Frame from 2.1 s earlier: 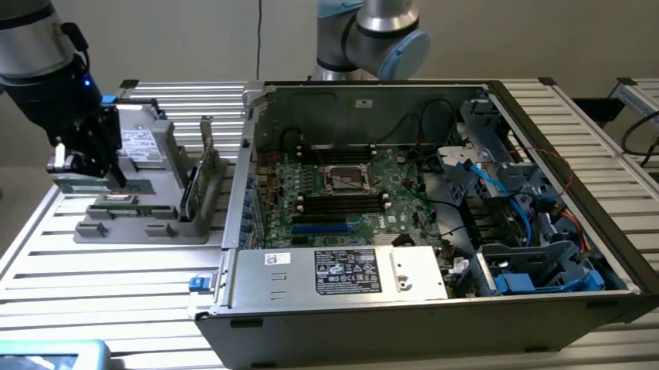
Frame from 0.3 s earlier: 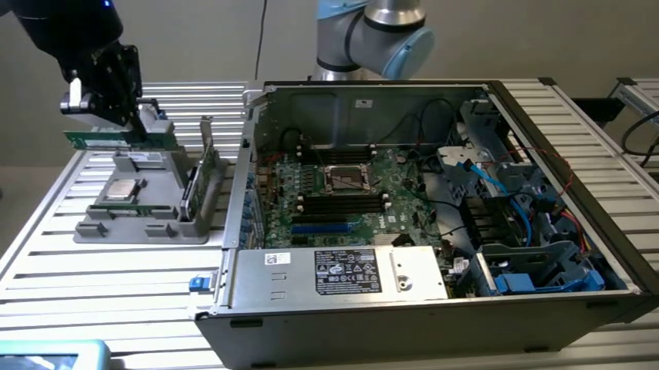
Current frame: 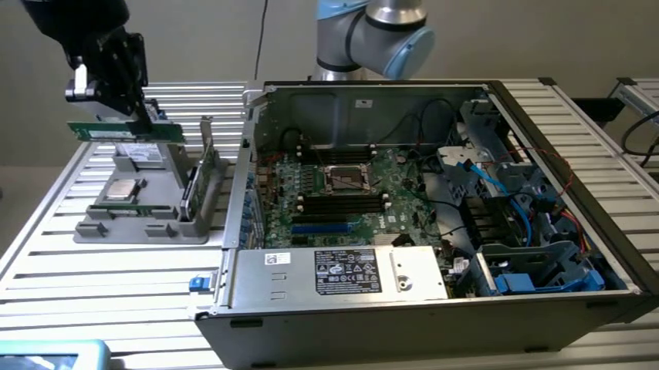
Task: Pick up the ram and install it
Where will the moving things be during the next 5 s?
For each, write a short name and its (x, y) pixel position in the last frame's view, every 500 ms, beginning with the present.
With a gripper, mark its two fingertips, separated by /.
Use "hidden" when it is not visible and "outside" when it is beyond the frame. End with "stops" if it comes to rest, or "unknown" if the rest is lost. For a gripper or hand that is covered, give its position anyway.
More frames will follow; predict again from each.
green RAM stick: (127, 133) (140, 122) (157, 118) (177, 117) (197, 117) (216, 117) (236, 117) (255, 118) (274, 121) (293, 123) (312, 126)
gripper: (144, 130)/(143, 132) (156, 117)/(156, 119) (176, 116)/(175, 117) (196, 115)/(195, 117) (215, 115)/(215, 116) (235, 114)/(234, 116) (254, 114)/(254, 116) (274, 116)/(274, 118) (293, 119)/(293, 120) (312, 122)/(312, 123) (329, 124)/(329, 126)

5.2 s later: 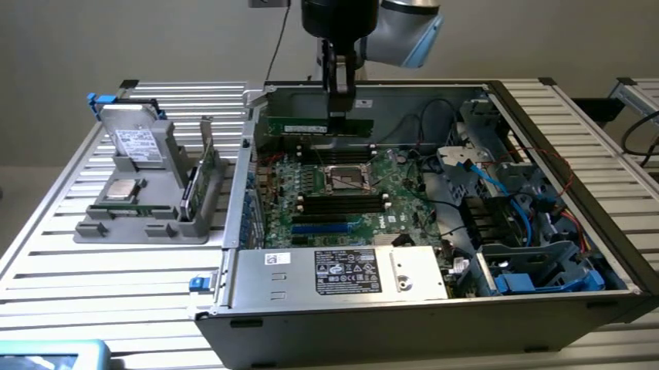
green RAM stick: (319, 127) (331, 127) (341, 127) (344, 127) (345, 129) (346, 132) (346, 136) (347, 139) (347, 143) (347, 146) (347, 148)
gripper: (336, 126)/(337, 127) (353, 127)/(353, 128) (356, 125)/(356, 126) (357, 123)/(357, 124) (360, 124)/(360, 126) (362, 126)/(362, 128) (362, 131)/(362, 132) (361, 136)/(362, 137) (361, 140)/(361, 141) stops

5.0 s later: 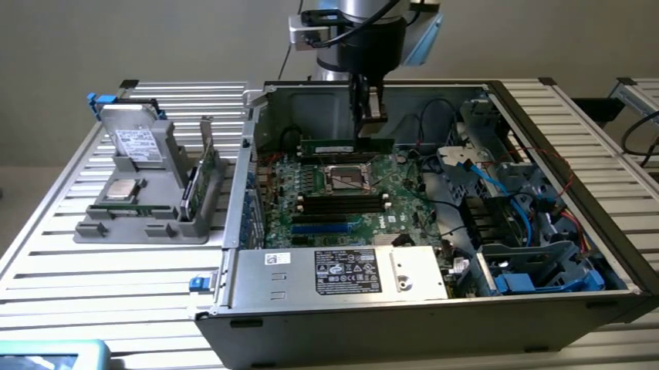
green RAM stick: (347, 148) (347, 151) (347, 154) (346, 157) (346, 158) (346, 161) (346, 165) (346, 168) (346, 172) (346, 175) (346, 179)
gripper: (361, 144)/(362, 146) (361, 147)/(361, 148) (360, 151)/(361, 152) (360, 154)/(360, 155) (360, 154)/(360, 156) (359, 158)/(359, 159) (359, 162)/(359, 164) (359, 166)/(359, 167) (359, 169)/(359, 171) (359, 173)/(359, 174) (359, 176)/(359, 178)

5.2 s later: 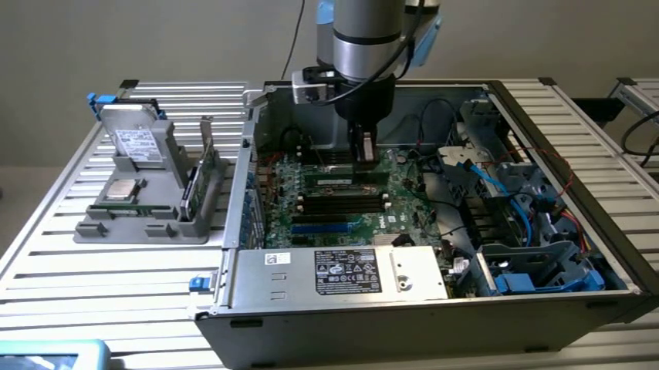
green RAM stick: (346, 181) (347, 184) (347, 186) (347, 188) (346, 189) (345, 191) stops
gripper: (359, 178)/(359, 179) (359, 181)/(360, 182) (360, 184)/(360, 185) (359, 184)/(359, 186) (358, 187)/(358, 188) (359, 189)/(359, 191) stops

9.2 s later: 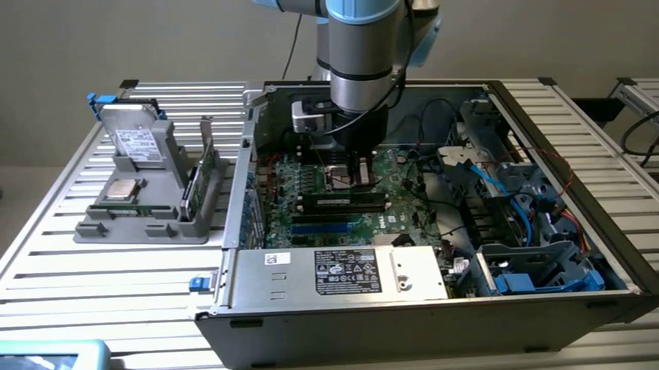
gripper: (357, 198)/(357, 199) (357, 198)/(357, 199) (357, 198)/(357, 199) (357, 198)/(357, 199) (357, 198)/(357, 199) (357, 199)/(357, 200) (356, 199)/(356, 200) (356, 199)/(356, 201) (357, 193)/(358, 198) (366, 185)/(367, 190) (371, 183)/(373, 188)

